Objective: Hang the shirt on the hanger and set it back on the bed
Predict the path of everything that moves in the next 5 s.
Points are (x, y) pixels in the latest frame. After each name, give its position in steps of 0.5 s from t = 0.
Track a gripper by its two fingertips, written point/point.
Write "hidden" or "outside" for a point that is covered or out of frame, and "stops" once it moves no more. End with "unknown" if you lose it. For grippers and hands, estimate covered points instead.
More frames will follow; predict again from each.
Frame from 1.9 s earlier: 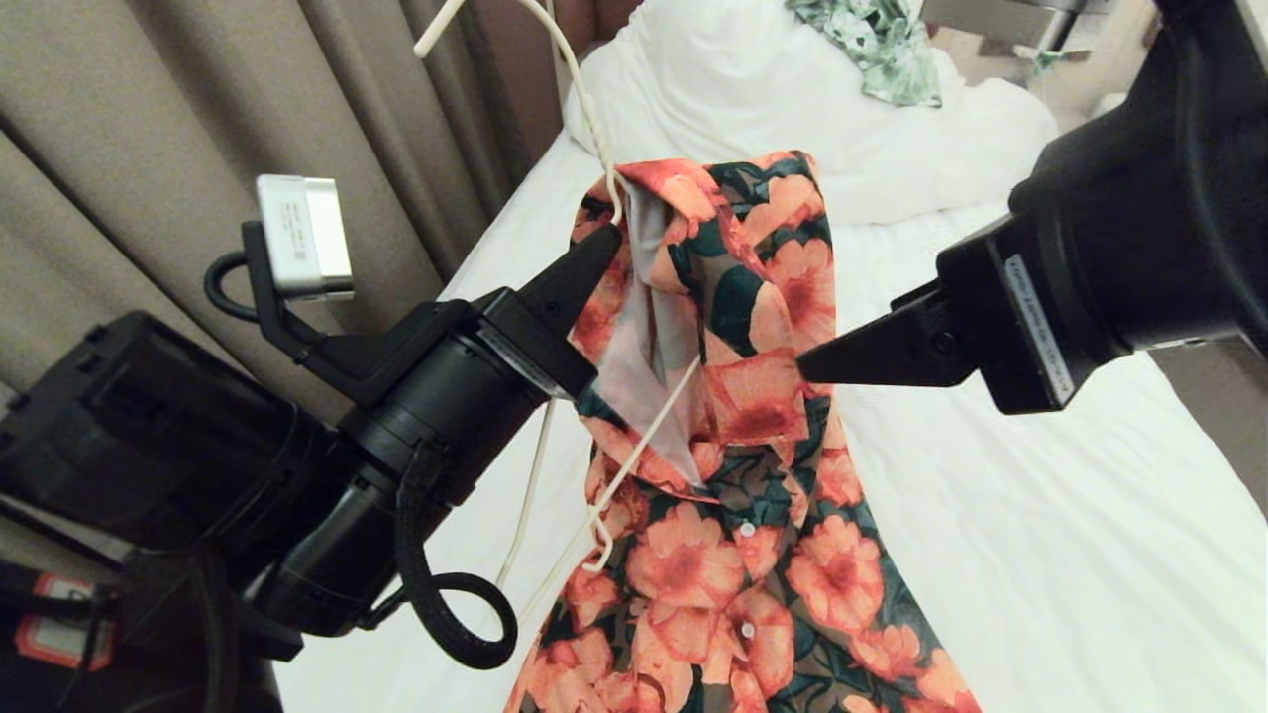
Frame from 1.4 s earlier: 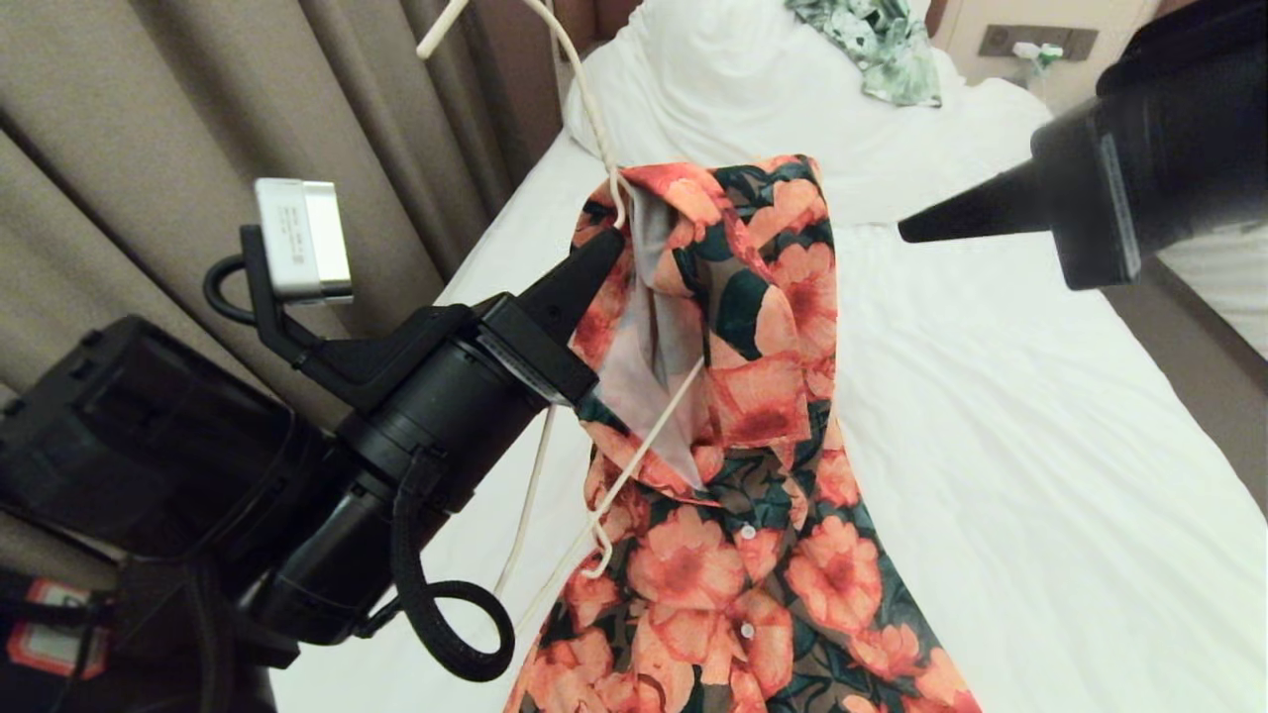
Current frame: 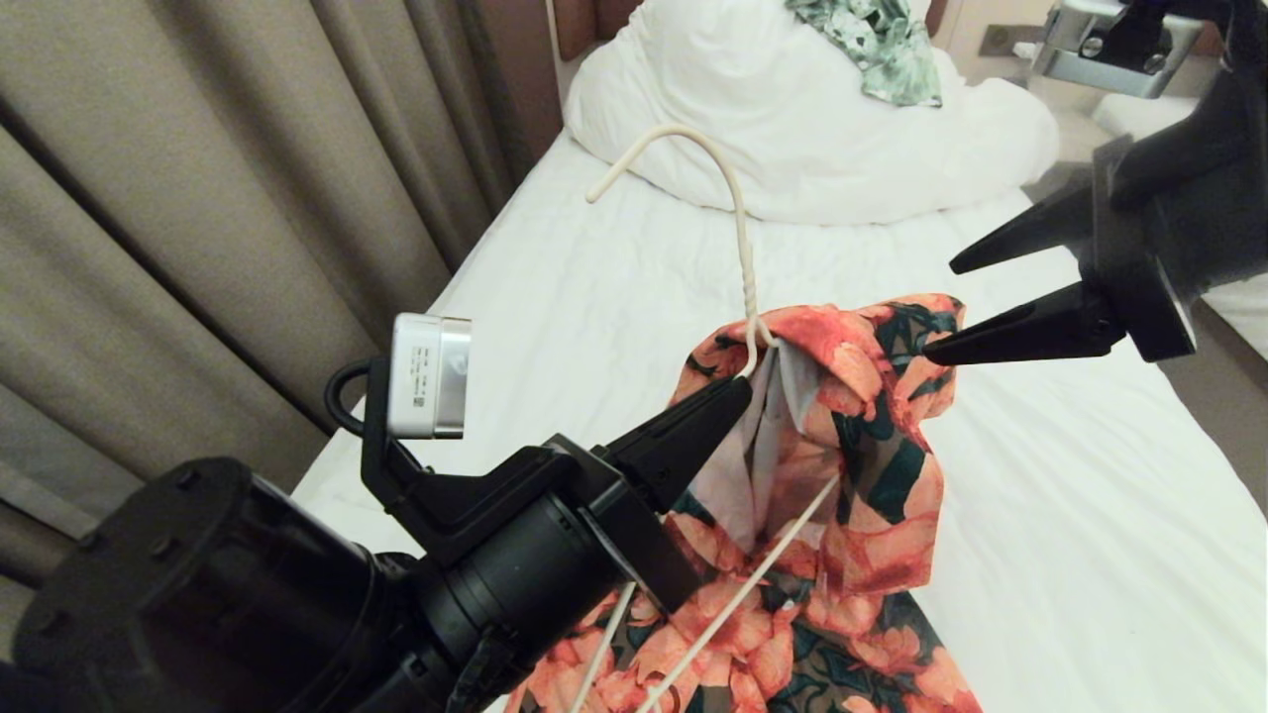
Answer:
cream wire hanger: (749, 428) (770, 444) (796, 466) (810, 463) (821, 432) (833, 410) (833, 390) (806, 367) (827, 349) (899, 328) (903, 310)
orange floral shirt: (783, 549) (795, 559) (811, 572) (824, 573) (848, 563) (866, 557) (856, 549) (832, 538) (844, 530) (889, 520) (894, 515)
robot's left gripper: (740, 395)/(745, 396) (761, 418)/(766, 419) (780, 443)/(785, 445) (786, 456)/(792, 458) (764, 429)/(767, 430) (692, 373)/(694, 373) (635, 342)/(637, 342) (577, 346)/(578, 346) (575, 366)/(576, 366) (596, 381)/(598, 381) (602, 389)/(603, 389)
robot's right gripper: (928, 355)/(955, 264) (903, 365)/(917, 247) (914, 466)/(900, 318) (877, 497)/(860, 371) (864, 443)/(863, 434) (877, 465)/(875, 457) (881, 443)/(880, 436) (826, 404)/(826, 399) (851, 406)/(852, 401) (958, 386)/(959, 381) (947, 339)/(948, 336)

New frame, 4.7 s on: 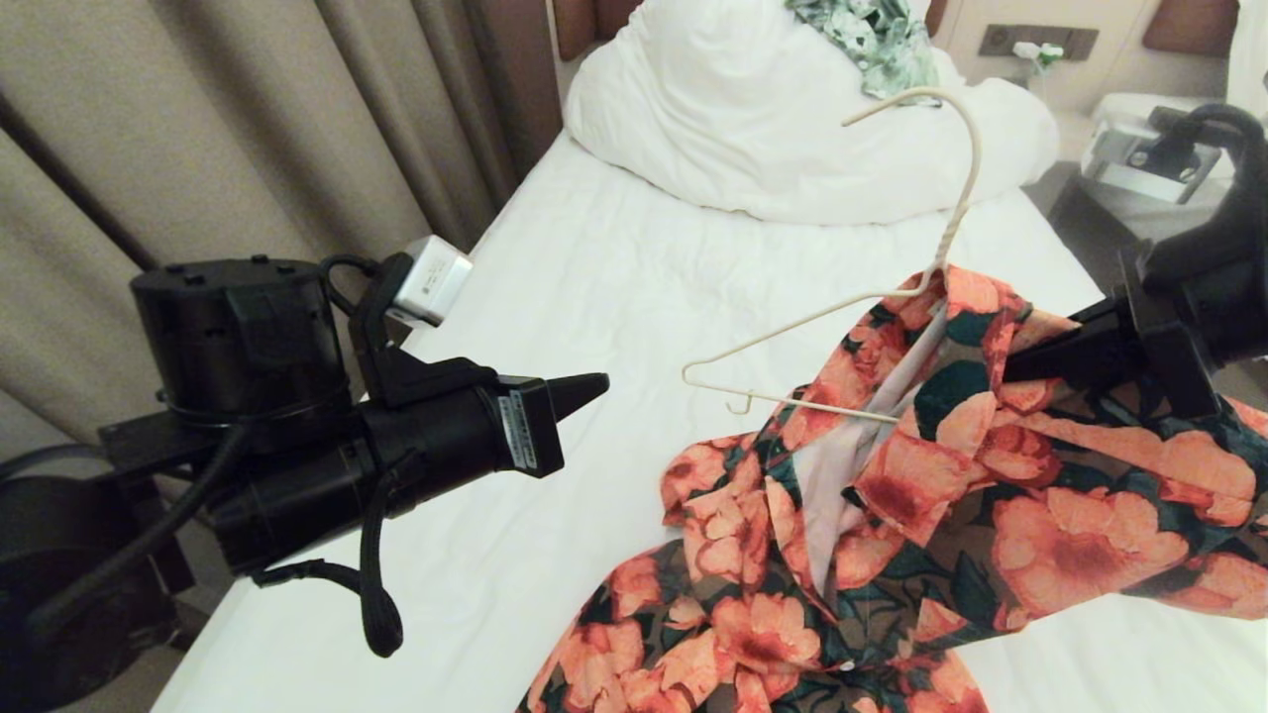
cream wire hanger: (923, 321) (894, 304) (873, 302) (912, 402) (934, 426) (951, 432) (945, 438) (943, 438) (943, 437) (943, 434) (945, 401)
orange floral shirt: (903, 517) (889, 514) (875, 518) (867, 568) (869, 582) (872, 586) (868, 588) (868, 588) (868, 588) (868, 585) (870, 569)
robot's left gripper: (602, 387)/(604, 387) (598, 384)/(599, 384) (611, 401)/(612, 401) (661, 458)/(663, 458) (718, 533)/(756, 548) (724, 535)/(803, 567) (751, 520)/(844, 557) (751, 499)/(841, 541) (781, 516)/(811, 529) (798, 510)/(799, 511) (785, 517)/(787, 518)
robot's right gripper: (982, 371)/(983, 367) (915, 317)/(916, 315) (921, 352)/(923, 350) (969, 458)/(970, 456) (988, 490)/(990, 488) (997, 486)/(998, 483) (987, 491)/(988, 489) (985, 488)/(986, 485) (985, 488)/(987, 485) (986, 485)/(987, 482) (979, 432)/(980, 429)

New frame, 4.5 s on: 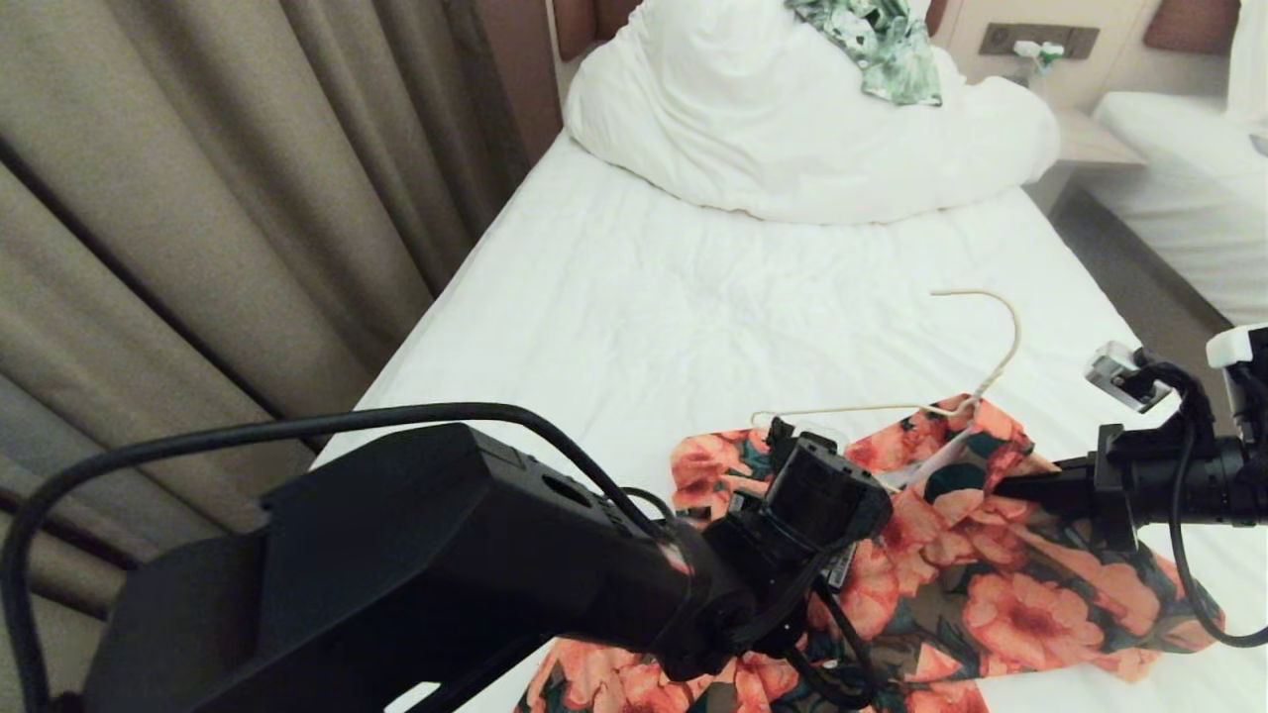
cream wire hanger: (943, 436) (945, 403) (947, 370) (953, 375) (947, 378) (947, 377) (957, 369) (966, 362) stops
orange floral shirt: (868, 586) (870, 570) (872, 555) (868, 549) (868, 553) (865, 551) (870, 551) stops
robot's left gripper: (797, 512)/(798, 513) (788, 515)/(790, 516) (728, 495)/(730, 495) (665, 428)/(667, 428) (623, 365)/(625, 365) (636, 403)/(638, 403) (741, 467)/(745, 468) (735, 457)/(796, 485) (738, 457)/(816, 505) (722, 442)/(799, 494) (732, 441)/(797, 485)
robot's right gripper: (986, 485)/(987, 482) (979, 435)/(980, 433) (983, 424)/(983, 421) (986, 434)/(986, 431) (981, 438)/(980, 435) (976, 435)/(976, 432) (993, 423)/(993, 420) (1000, 415)/(1001, 413) stops

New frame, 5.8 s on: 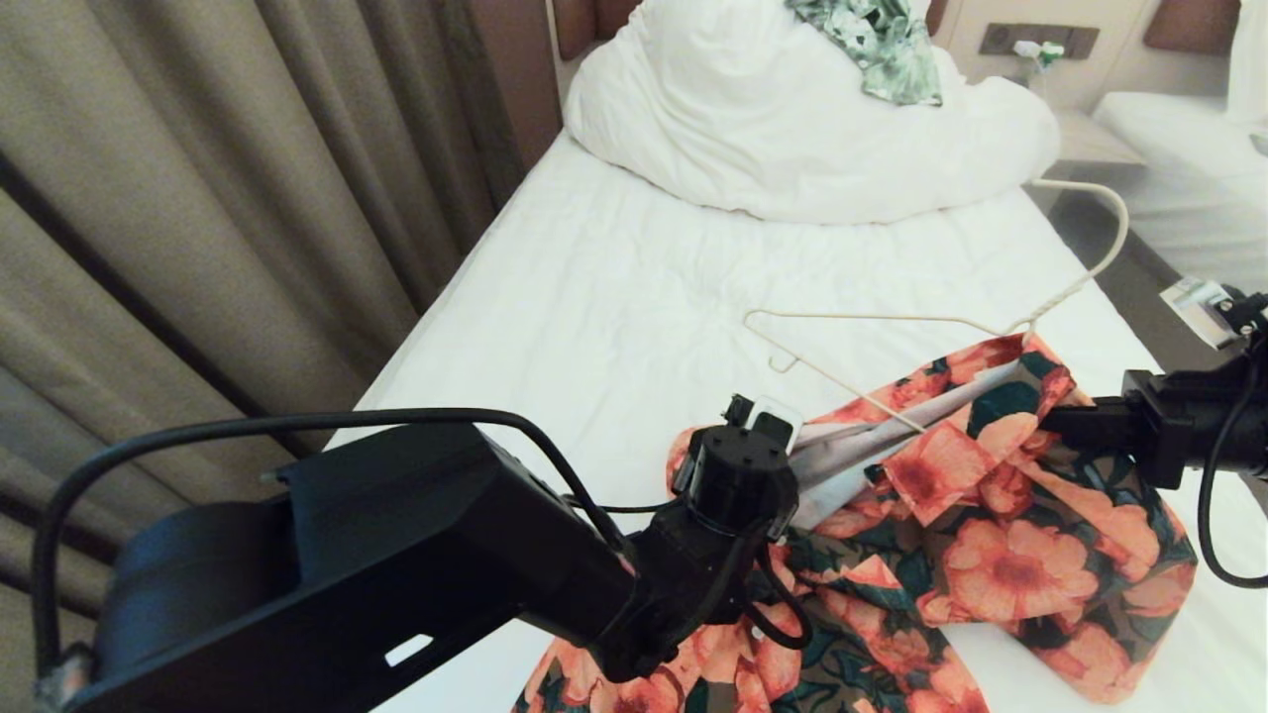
cream wire hanger: (975, 358) (973, 364) (972, 370) (971, 376) (971, 382) (967, 386) (969, 384) (971, 382) (950, 377) (900, 363) (880, 354)
orange floral shirt: (878, 549) (868, 545) (861, 540) (855, 534) (848, 529) (837, 521) (836, 517) (836, 513) (828, 511) (817, 509) (817, 504)
robot's left gripper: (746, 457)/(748, 458) (696, 449)/(697, 450) (678, 412)/(679, 413) (686, 376)/(687, 377) (679, 347)/(680, 347) (661, 334)/(662, 334) (658, 333)/(659, 334) (690, 311)/(692, 311) (718, 300)/(720, 301) (797, 322)/(799, 322) (913, 434)/(915, 435)
robot's right gripper: (1007, 414)/(1007, 412) (1010, 420)/(1009, 417) (1009, 431)/(1008, 429) (1010, 431)/(1009, 428) (1008, 450)/(1006, 447) (1006, 447)/(1005, 444) (1011, 441)/(1009, 438) (1011, 434)/(1010, 431) (999, 435)/(998, 433) (940, 424)/(939, 422) (917, 428)/(916, 425)

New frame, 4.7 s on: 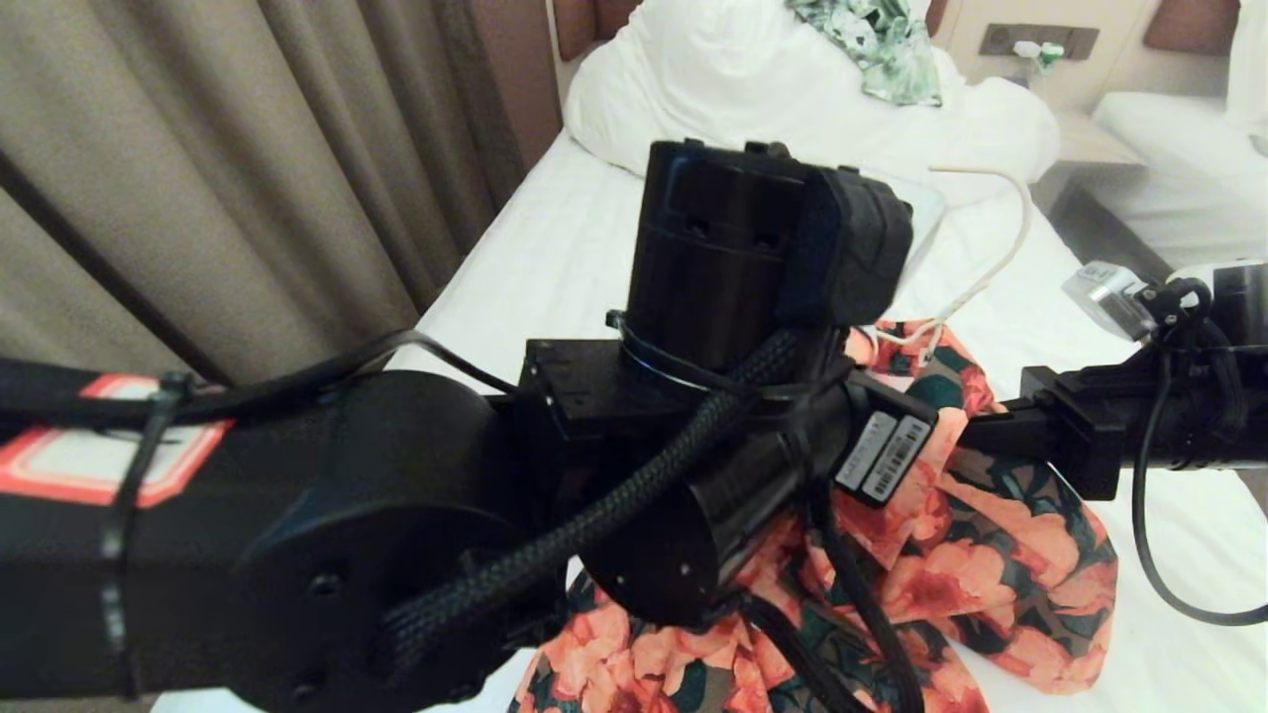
cream wire hanger: (872, 356) (886, 352) (896, 347) (900, 348) (876, 348) (758, 310) (646, 308) (570, 333) (561, 335) (564, 326) (572, 307)
orange floral shirt: (812, 507) (821, 501) (832, 497) (831, 495) (817, 494) (749, 473) (687, 471) (648, 487) (645, 492) (647, 488) (651, 482)
robot's left gripper: (847, 369)/(849, 370) (966, 458)/(969, 460) (988, 487)/(990, 488) (890, 537)/(968, 607) (725, 549)/(785, 603) (579, 377)/(582, 378) (336, 223)/(339, 224) (369, 202)/(451, 213) (424, 231)/(561, 260) (487, 236)/(646, 283) (525, 211)/(693, 263)
robot's right gripper: (920, 429)/(919, 426) (929, 421)/(928, 418) (941, 417)/(940, 414) (942, 416)/(941, 413) (920, 432)/(918, 429) (785, 394)/(785, 391) (673, 387)/(674, 383) (599, 411)/(601, 407) (591, 406)/(593, 403) (588, 393)/(591, 389) (593, 381)/(595, 378)

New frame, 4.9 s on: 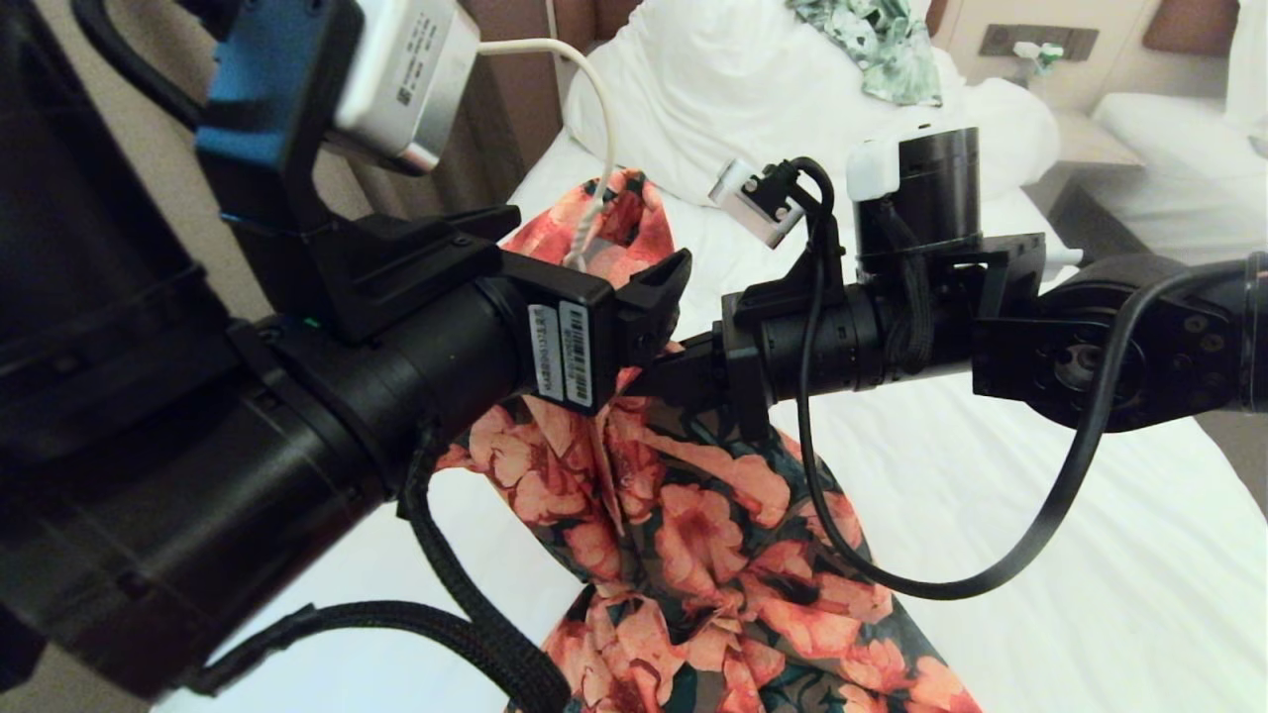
cream wire hanger: (571, 311) (577, 297) (584, 297) (594, 305) (604, 312) (610, 318) (610, 318) (620, 316) (638, 324) (657, 332) (667, 316)
orange floral shirt: (650, 483) (654, 477) (656, 477) (664, 482) (672, 486) (688, 490) (712, 489) (725, 487) (742, 492) (760, 497) (747, 491)
robot's left gripper: (517, 218)/(684, 271) (546, 187)/(718, 245) (584, 171)/(704, 209) (642, 192)/(656, 197) (649, 197)/(663, 202) (647, 188)/(661, 192) (645, 194)/(656, 198) (642, 171)/(653, 174) (645, 196)/(656, 200) (652, 199)/(663, 202) (666, 179)/(676, 182)
robot's right gripper: (592, 384)/(594, 381) (596, 380)/(598, 376) (599, 385)/(601, 381) (604, 390)/(606, 386) (626, 393)/(626, 389) (643, 427)/(646, 375) (673, 352)/(690, 306) (701, 408)/(728, 345) (743, 449)/(767, 369) (841, 454)/(833, 362) (987, 485)/(934, 372)

